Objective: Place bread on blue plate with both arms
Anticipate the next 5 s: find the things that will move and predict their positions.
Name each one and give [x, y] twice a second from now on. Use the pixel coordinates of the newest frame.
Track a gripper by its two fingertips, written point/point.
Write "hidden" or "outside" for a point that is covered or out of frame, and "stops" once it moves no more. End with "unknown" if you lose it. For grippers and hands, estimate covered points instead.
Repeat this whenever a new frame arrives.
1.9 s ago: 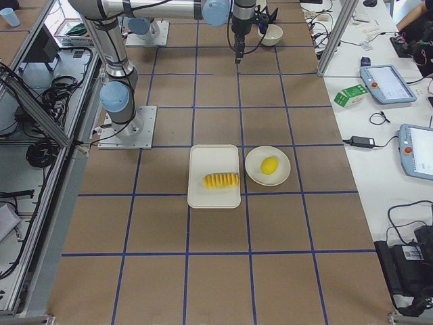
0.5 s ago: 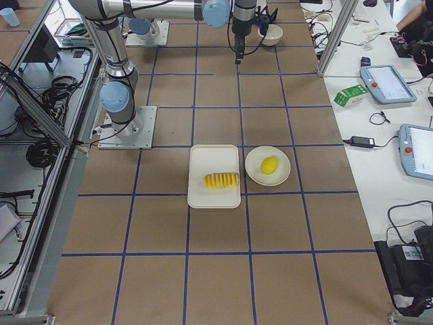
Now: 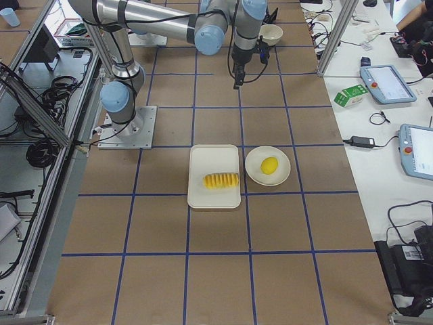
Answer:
yellow ridged bread: [221, 181] [221, 181] [221, 181] [221, 181] [221, 181] [221, 181] [221, 181] [222, 180] [223, 180] [225, 173] [226, 169]
robot's right gripper: [235, 69]/[236, 84] [235, 107]/[235, 125] [232, 147]/[229, 166] [232, 163]/[232, 182] [228, 167]/[230, 186] [223, 173]/[225, 191] [222, 174]/[224, 192] [222, 178]/[223, 188] [224, 179]/[225, 186] [227, 172]/[228, 179] [228, 170]/[229, 176]

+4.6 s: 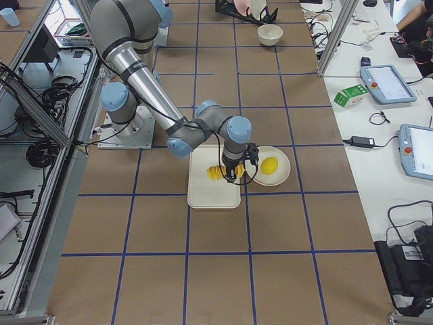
yellow ridged bread: [225, 172] [226, 169] [227, 165] [230, 159] [232, 152] [236, 143] [242, 118] [242, 100] [242, 83] [240, 72] [239, 65]
blue plate: hidden hidden hidden hidden hidden [245, 58] hidden hidden [239, 73] stops
robot's left gripper: outside outside outside [233, 3]/[233, 3] [238, 34]/[238, 34] [242, 49]/[242, 49] [239, 58]/[239, 58] [237, 59]/[238, 60] [243, 42]/[247, 47] [246, 8]/[250, 15] outside
robot's right gripper: [227, 171]/[228, 178] [228, 169]/[229, 176] [230, 165]/[231, 171] [231, 160]/[232, 166] [234, 151]/[235, 158] [237, 144]/[238, 150] [243, 121]/[244, 127] [243, 102]/[244, 107] [243, 82]/[243, 87] [240, 67]/[240, 72] [240, 63]/[241, 69]

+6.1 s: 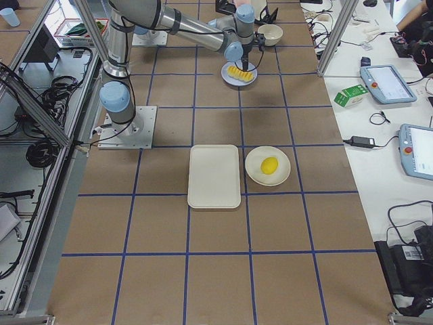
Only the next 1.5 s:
robot's right gripper: [244, 57]/[245, 70] [244, 48]/[244, 62] [244, 32]/[245, 46] [243, 34]/[247, 48]

